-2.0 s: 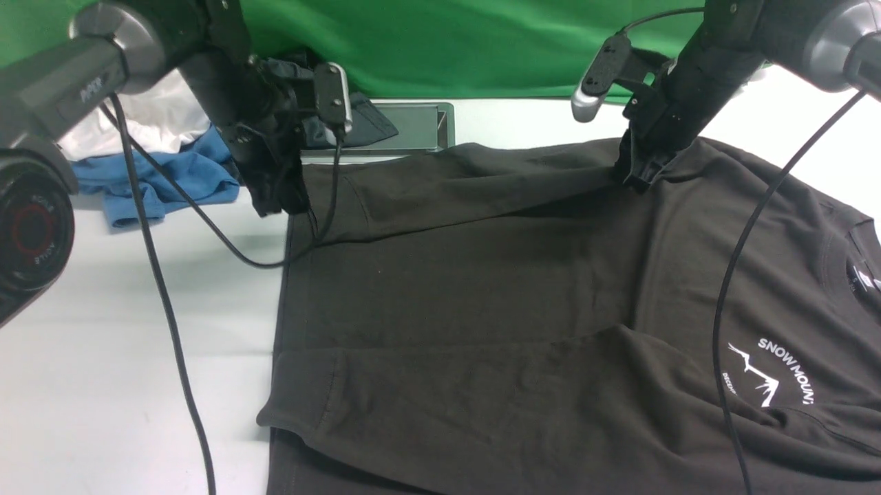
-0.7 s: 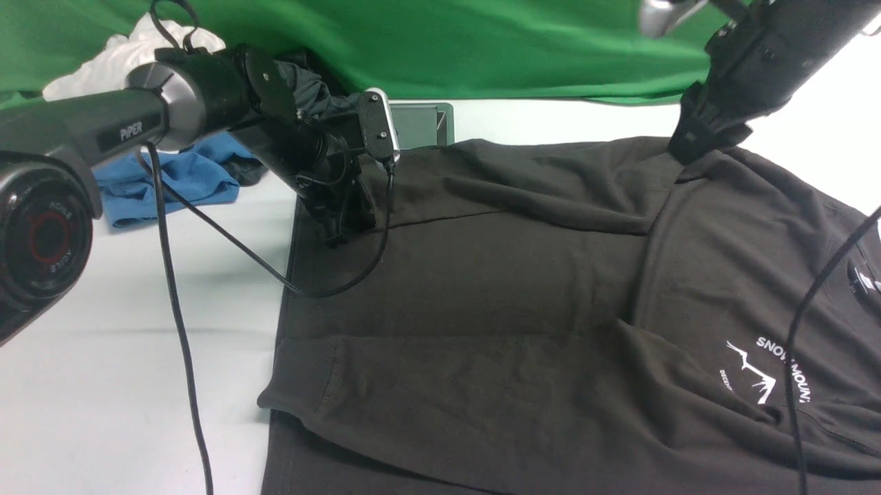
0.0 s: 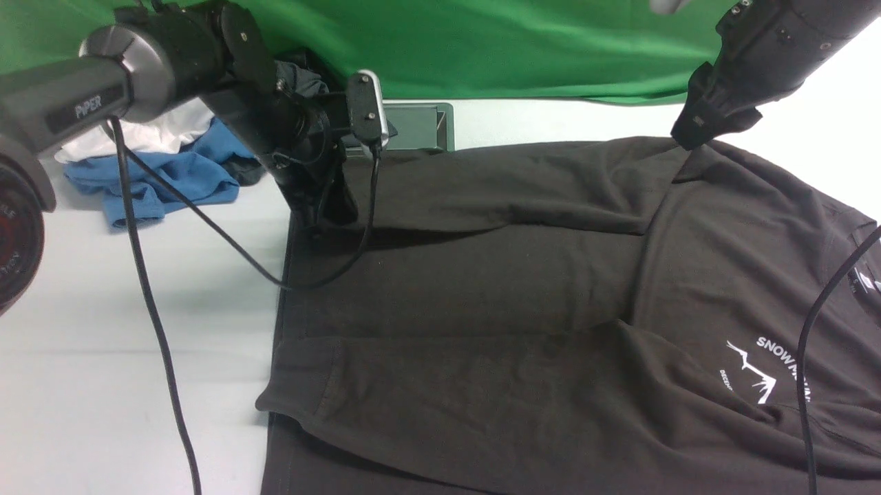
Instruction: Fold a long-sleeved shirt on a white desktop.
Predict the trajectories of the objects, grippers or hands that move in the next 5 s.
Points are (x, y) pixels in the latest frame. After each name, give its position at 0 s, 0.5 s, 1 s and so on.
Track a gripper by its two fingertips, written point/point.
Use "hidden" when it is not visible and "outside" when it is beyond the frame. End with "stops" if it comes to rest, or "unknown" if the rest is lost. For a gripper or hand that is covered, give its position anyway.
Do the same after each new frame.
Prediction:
dark long-sleeved shirt: (581, 336) (581, 336) (581, 336) (581, 336) (581, 336) (581, 336) (581, 336) (581, 336) (579, 337) (568, 346) (562, 352)
robot's left gripper: (348, 218)/(348, 220) (333, 228)/(333, 231) (329, 173)/(344, 205) (382, 449)/(382, 451) outside outside outside outside outside outside outside
robot's right gripper: (687, 148)/(711, 129) (687, 148)/(711, 129) (727, 143)/(755, 124) (808, 314)/(823, 305) (770, 341)/(785, 330) (767, 331)/(783, 318) (763, 320)/(780, 306) (763, 322)/(781, 308) (773, 343)/(794, 331) (876, 475)/outside outside

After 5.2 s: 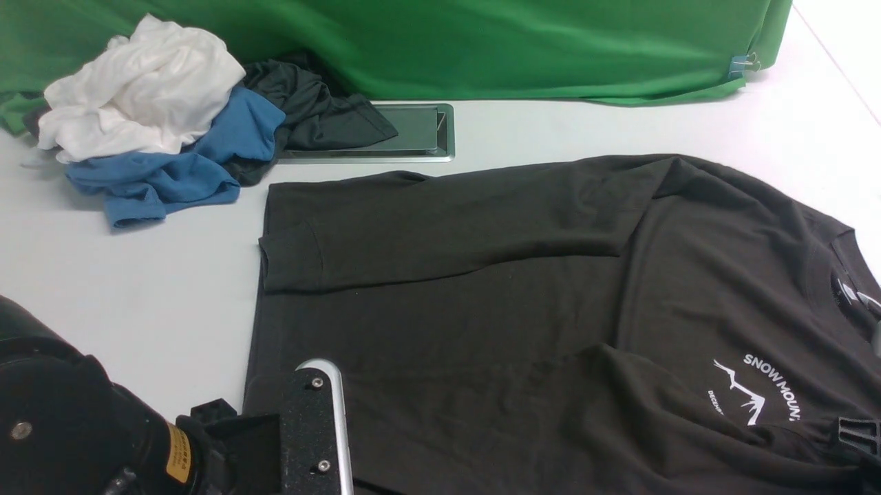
dark long-sleeved shirt: (562, 352) (562, 366) (562, 381) (552, 363) (543, 346) (532, 331) (525, 315) (522, 295) (520, 284) (518, 277) (518, 275)
robot's left gripper: outside outside outside outside (271, 485)/(272, 489) (233, 353)/(235, 355) (210, 307)/(212, 309) (233, 249)/(235, 251) (221, 219)/(223, 220) (212, 201)/(236, 219) (293, 195)/(295, 196)
robot's right gripper: outside outside outside outside (852, 294)/(865, 295) (802, 223)/(813, 224) (773, 189)/(783, 189) (731, 178)/(739, 179) (726, 177)/(734, 178) (733, 135)/(771, 136) (577, 246)/(579, 245)

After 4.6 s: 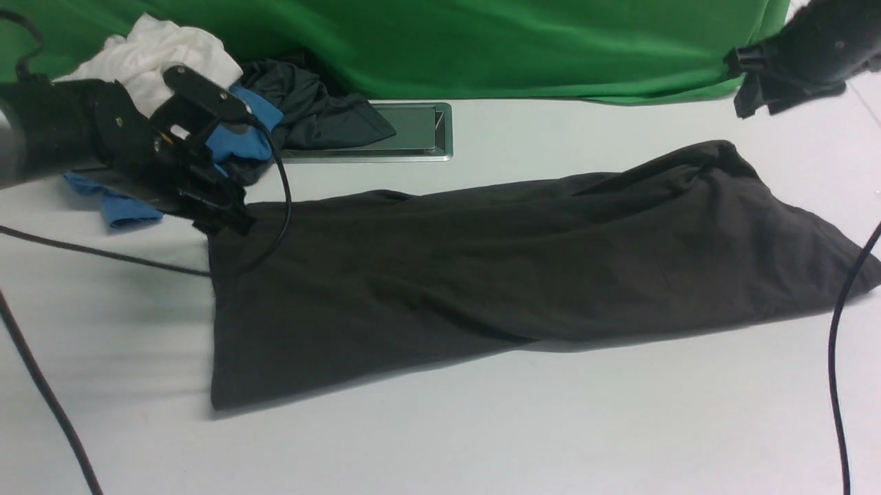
dark long-sleeved shirt: (518, 275) (518, 275) (518, 275) (518, 275) (518, 275) (518, 275) (518, 275) (516, 275) (569, 285) (592, 283) (559, 271)
robot's left gripper: (209, 198)/(239, 218) (313, 214)/(314, 216) (328, 229)/(329, 231) (301, 347)/(303, 349) (303, 316)/(304, 318) (302, 316)/(304, 318) (303, 316)/(304, 318) (303, 316)/(304, 318) (303, 337)/(305, 338) (306, 342)/(308, 343) (277, 260)/(279, 261)
robot's right gripper: (737, 121)/(767, 121) (565, 244)/(567, 243) (612, 153)/(614, 152) (841, 187)/outside (764, 249)/(825, 245) (768, 245)/(827, 240) (797, 251)/(861, 257) (779, 257)/(810, 257) outside outside (690, 65)/(702, 67)

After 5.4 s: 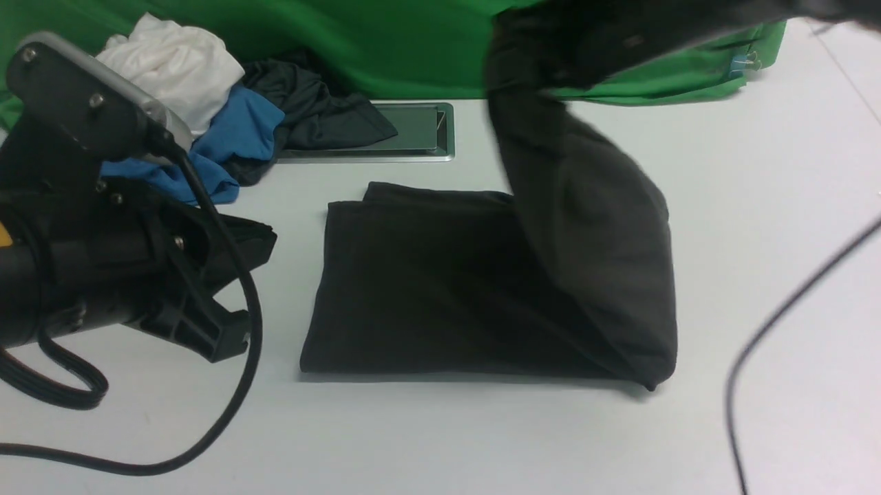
dark long-sleeved shirt: (507, 268) (474, 279) (469, 286) stops
robot's left gripper: (261, 246)/(263, 247) (260, 246)/(262, 247) (259, 248)/(261, 249) (319, 286)/(321, 287) (314, 370)/(315, 371) (249, 181)/(251, 182) (82, 328)/(85, 330) (44, 355)/(47, 357) stops
robot's right gripper: (482, 89)/(493, 91) (352, 171)/(363, 171) (349, 135)/(397, 141) (602, 183)/(610, 181) (605, 239)/(612, 237) (726, 99)/(735, 98) outside outside outside outside outside

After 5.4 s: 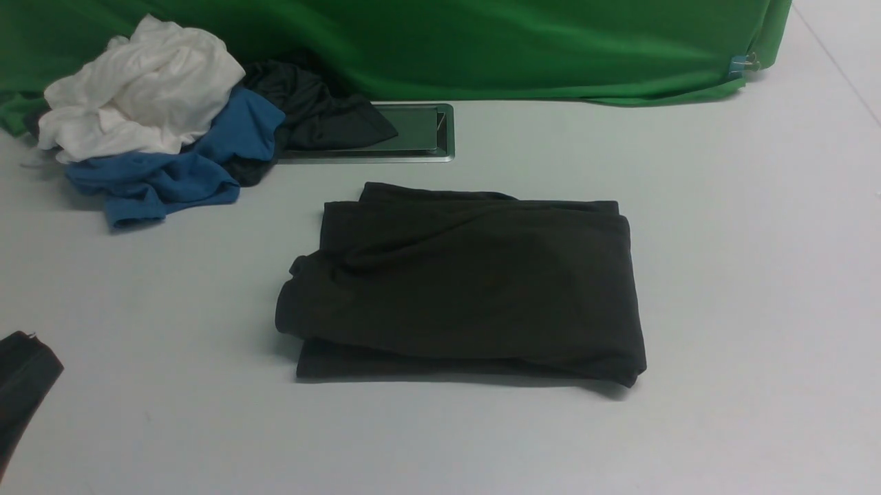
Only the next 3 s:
robot's left gripper: (44, 355)/(47, 357) (2, 338)/(6, 339) (69, 418)/(72, 418) stops

